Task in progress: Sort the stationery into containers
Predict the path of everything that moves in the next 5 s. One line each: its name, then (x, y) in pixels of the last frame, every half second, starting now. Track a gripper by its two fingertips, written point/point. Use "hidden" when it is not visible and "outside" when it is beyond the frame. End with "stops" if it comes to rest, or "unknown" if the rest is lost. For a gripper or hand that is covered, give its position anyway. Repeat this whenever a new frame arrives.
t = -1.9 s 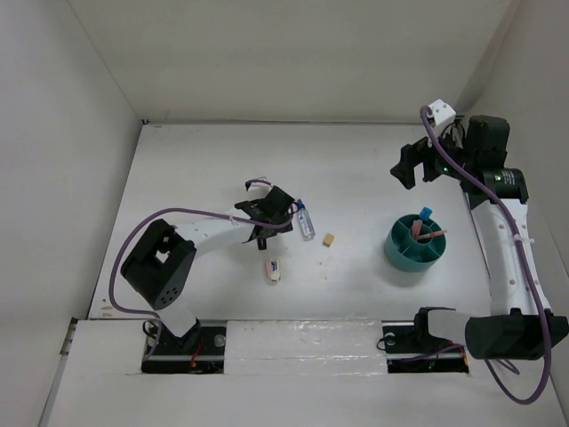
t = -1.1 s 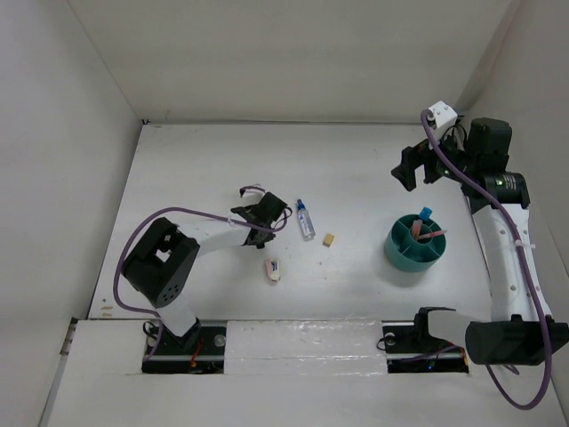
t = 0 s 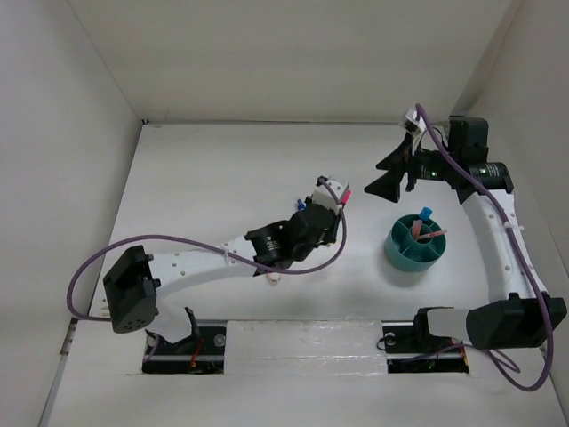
black highlighter with pink cap: (340, 210) (346, 187) (359, 206) (361, 196) (370, 192) (381, 191) (399, 196) (407, 205) (412, 206) (412, 209) (406, 223)
robot's left gripper: (332, 212)/(338, 214) (342, 193)/(348, 195) (356, 202)/(362, 206) (357, 200)/(363, 203) (356, 197)/(362, 200) (338, 191)/(376, 205) (286, 203)/(324, 208) (270, 217)/(308, 222) (275, 220)/(312, 226) stops
robot's right gripper: (364, 187)/(376, 166) (358, 193)/(365, 173) (354, 189)/(360, 173) (354, 187)/(360, 173) (356, 183)/(357, 179) (367, 177)/(370, 172) (390, 193)/(392, 188) (401, 202)/(403, 198) (404, 202)/(405, 198) (406, 203)/(408, 199) (403, 212)/(411, 192)

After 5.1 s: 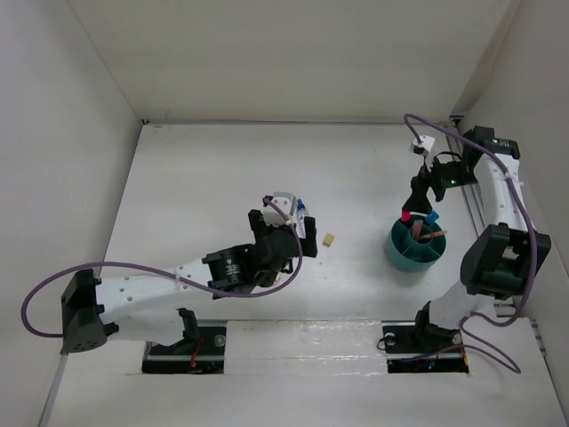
clear glue bottle with blue cap: (305, 220) hidden (305, 220) (305, 220) (305, 220) hidden hidden hidden (392, 186) stops
robot's left gripper: (279, 224)/(315, 229) (303, 219)/(340, 213) (289, 211)/(319, 199) (293, 229)/(322, 220) (299, 232)/(314, 227) (301, 223)/(308, 221) (353, 197)/(361, 199) (371, 207)/(379, 211) (381, 204)/(389, 209) (382, 203)/(390, 207) (372, 192)/(407, 210)
robot's right gripper: (402, 209)/(411, 188) (437, 136)/(473, 128) (419, 156)/(449, 152) (415, 159)/(444, 151) (415, 159)/(444, 150) (407, 165)/(431, 152) (394, 176)/(407, 162) (393, 179)/(401, 163) (392, 178)/(396, 165) (389, 176)/(390, 172) (391, 175)/(392, 171)

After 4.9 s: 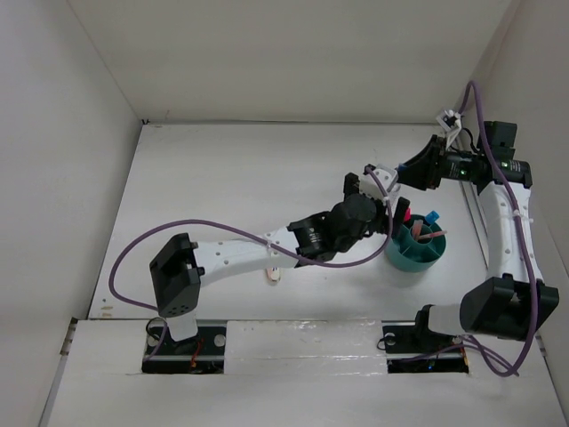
clear glue bottle with blue cap: (393, 186) (399, 188) (430, 193) (461, 199) (459, 209) (454, 221) (451, 227) (446, 230) (442, 232) (437, 232) (438, 228)
robot's left gripper: (372, 194)/(404, 211) (352, 199)/(387, 215) (292, 223)/(328, 229) (270, 240)/(305, 243) (276, 240)/(311, 243) (278, 243)/(313, 246) (279, 243)/(313, 246) (279, 243)/(313, 247) (279, 243)/(314, 246) (279, 243)/(314, 246) (285, 249)/(318, 255)
robot's right gripper: (390, 175)/(391, 172) (397, 173)/(400, 170) (446, 165)/(453, 163) (477, 175)/(485, 174) (461, 192)/(468, 191) (454, 205)/(460, 203) (451, 208)/(456, 207) (446, 212)/(451, 210) (445, 213)/(452, 210) (440, 216)/(454, 211) (452, 189)/(480, 173)

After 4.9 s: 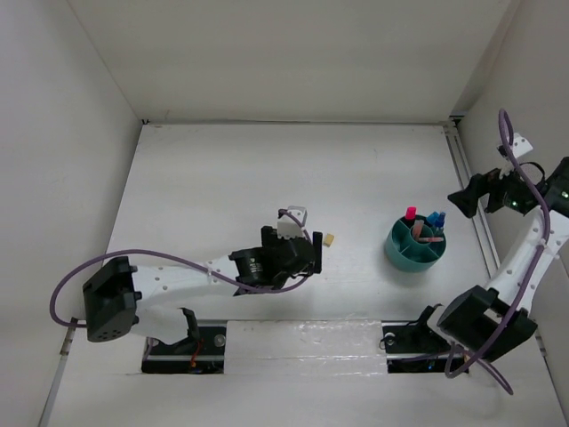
robot's left gripper: (284, 247)/(318, 253) (313, 238)/(342, 248) (324, 226)/(343, 233) (321, 232)/(337, 238) (320, 239)/(335, 245) (327, 241)/(331, 243) (348, 230)/(352, 231) (376, 227)/(381, 229) (397, 230)/(401, 232) (403, 234)/(407, 236) (402, 239)/(406, 241)
robot's right gripper: (449, 195)/(476, 181) (420, 163)/(446, 143) (410, 178)/(434, 159) (411, 176)/(435, 158) (411, 176)/(435, 158) (411, 176)/(435, 158) (414, 172)/(440, 157) (427, 162)/(459, 154) (438, 154)/(474, 151) stops

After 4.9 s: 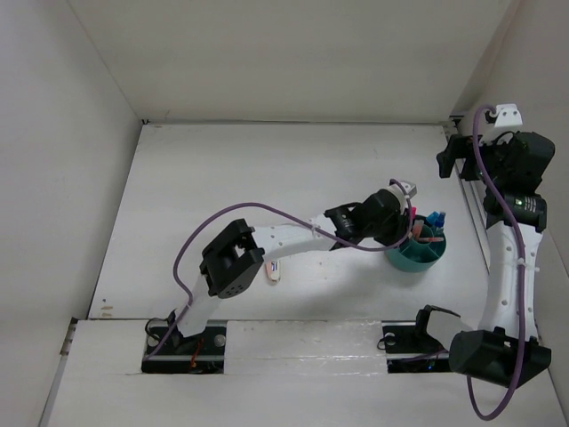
robot's left gripper: (403, 238)/(406, 240) (404, 237)/(408, 238) (401, 236)/(407, 238) (399, 236)/(407, 239) (347, 207)/(378, 215) (266, 236)/(300, 234) (251, 261)/(282, 257) (257, 275)/(287, 270) (265, 280)/(287, 276) (272, 278)/(284, 276) (277, 275)/(286, 274)
robot's right gripper: (439, 154)/(475, 151) (438, 154)/(474, 151) (437, 155)/(473, 151) (435, 155)/(471, 151) (434, 155)/(469, 150) (432, 155)/(467, 150) (429, 157)/(462, 150) (422, 163)/(454, 152) stops

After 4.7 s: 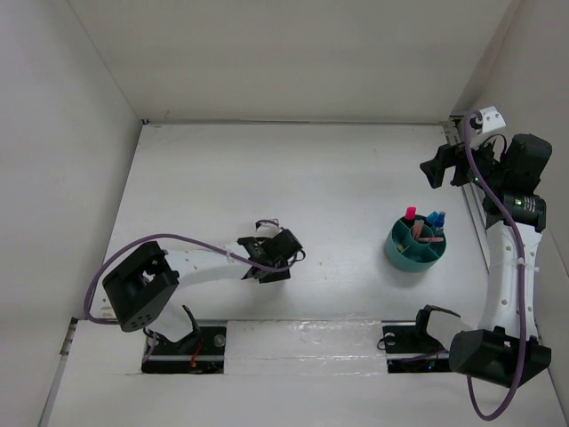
pink and white mini stapler: hidden hidden hidden hidden hidden hidden (346, 194) (348, 196) (348, 193) (357, 193) (393, 198)
robot's left gripper: (274, 277)/(283, 276) (281, 273)/(290, 272) (280, 276)/(289, 276) (280, 268)/(289, 268) (304, 234)/(314, 237) (327, 200)/(336, 204) (343, 206)/(352, 212) (341, 201)/(350, 207) (343, 198)/(353, 203) (334, 192)/(368, 213) (313, 211)/(347, 229)
robot's right gripper: (422, 163)/(453, 152) (422, 163)/(453, 152) (419, 166)/(449, 154) (409, 175)/(433, 159) (388, 197)/(401, 170) (371, 210)/(375, 180) (360, 183)/(368, 163) (349, 189)/(355, 173) (345, 189)/(347, 184) (347, 191)/(349, 185) (392, 197)/(395, 190)

